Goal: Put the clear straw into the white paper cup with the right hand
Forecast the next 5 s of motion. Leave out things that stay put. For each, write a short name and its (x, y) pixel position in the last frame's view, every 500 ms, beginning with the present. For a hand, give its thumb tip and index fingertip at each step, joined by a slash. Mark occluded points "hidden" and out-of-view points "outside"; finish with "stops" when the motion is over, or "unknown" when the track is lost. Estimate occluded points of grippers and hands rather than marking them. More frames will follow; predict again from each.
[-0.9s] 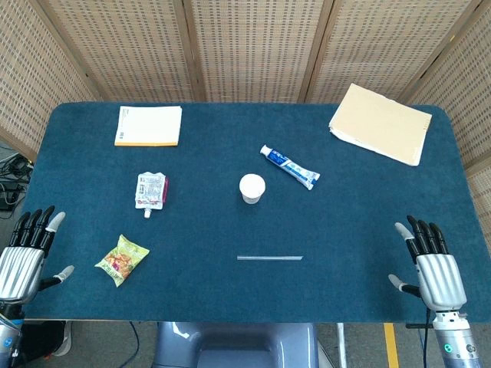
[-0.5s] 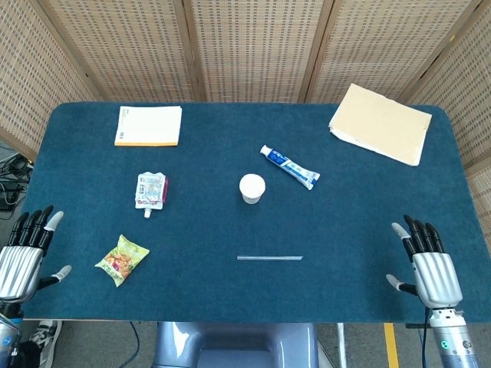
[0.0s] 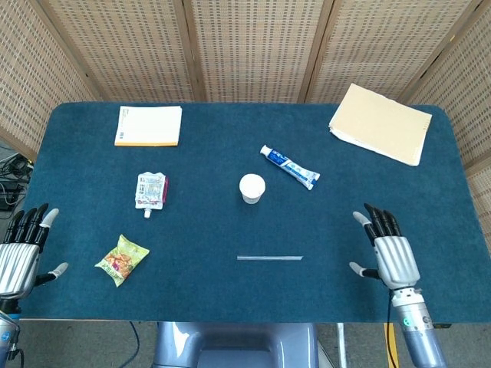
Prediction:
clear straw: (270, 258) (270, 258) (270, 258) (270, 258) (270, 258) (270, 258) (270, 258) (270, 258) (270, 258) (270, 257) (273, 230)
left robot hand: (67, 265)/(58, 209) (64, 262)/(54, 207) (63, 260)/(51, 205) stops
right robot hand: (351, 264)/(354, 213) (306, 252)/(309, 217) (276, 248)/(277, 225) (269, 255)/(270, 236) (265, 260)/(267, 245) (262, 260)/(264, 248) (262, 261)/(265, 251) (264, 261)/(267, 253) (266, 261)/(268, 255) (266, 259)/(268, 254) (271, 232)/(273, 228)

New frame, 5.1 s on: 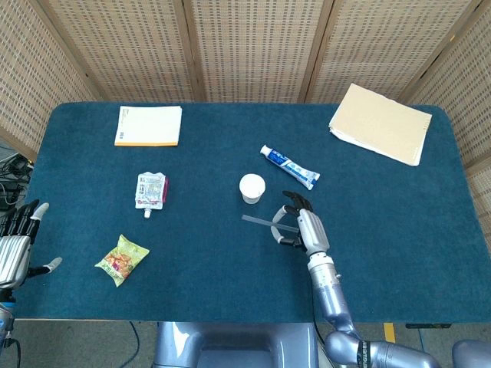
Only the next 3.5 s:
clear straw: (274, 225) (276, 192) (269, 163) (259, 156) (248, 159) (242, 164) (240, 186) (240, 188)
right robot hand: (272, 227)/(274, 222) (275, 195)/(277, 189) (269, 165)/(270, 159) (259, 157)/(261, 153) (248, 161)/(249, 156) (242, 166)/(242, 161) (241, 168)/(242, 159) (266, 183)/(270, 158)

